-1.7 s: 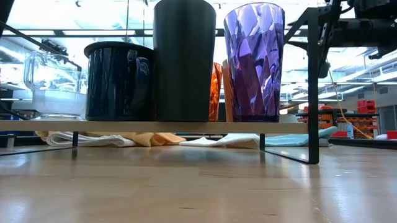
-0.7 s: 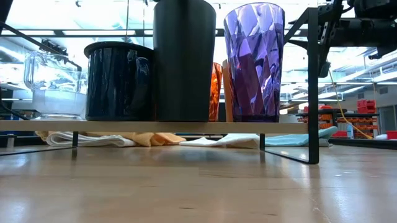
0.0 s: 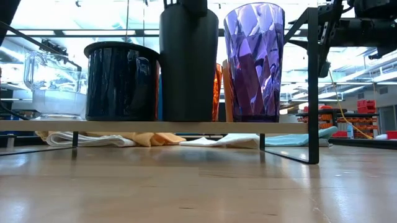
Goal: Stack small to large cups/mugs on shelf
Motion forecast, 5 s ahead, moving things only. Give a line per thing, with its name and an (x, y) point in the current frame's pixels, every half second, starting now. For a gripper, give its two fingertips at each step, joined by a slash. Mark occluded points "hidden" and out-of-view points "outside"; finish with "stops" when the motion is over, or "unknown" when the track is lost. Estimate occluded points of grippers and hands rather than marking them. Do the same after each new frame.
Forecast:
tall black tumbler: (189, 63) (191, 64) (193, 66) stops
robot's left gripper: (198, 10)/(198, 9) (205, 20)/(205, 19) (208, 24)/(209, 22) outside outside outside outside outside (117, 5)/(116, 3) (108, 16)/(108, 16) (102, 27)/(102, 27)
robot's right gripper: (288, 25)/(285, 41) (288, 24)/(285, 41) (288, 24)/(285, 41) (290, 19)/(286, 36) (296, 8)/(291, 25) (296, 7)/(291, 24) (294, 9)/(290, 25) (292, 11)/(288, 27) (290, 13)/(287, 29) (290, 14)/(287, 30) (289, 16)/(286, 31)

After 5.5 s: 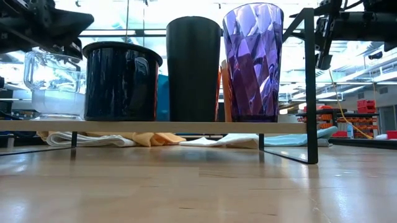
robot's left gripper: (93, 18)/(92, 17) (91, 22)/(90, 21) (87, 28)/(86, 27) (89, 29)/(88, 28) stops
robot's right gripper: (289, 18)/(286, 34) (289, 18)/(286, 34) (289, 18)/(286, 34) (288, 19)/(286, 34) outside/(293, 2) outside outside/(311, 3) outside (322, 7)/(314, 16) (314, 29)/(309, 35) (308, 47)/(308, 47)

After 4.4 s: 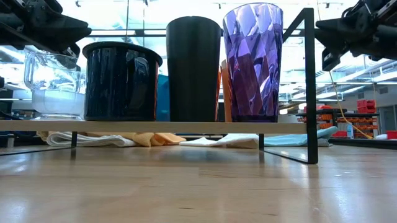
robot's right gripper: (314, 27)/(309, 33) (309, 46)/(309, 46) (308, 54)/(308, 54) stops

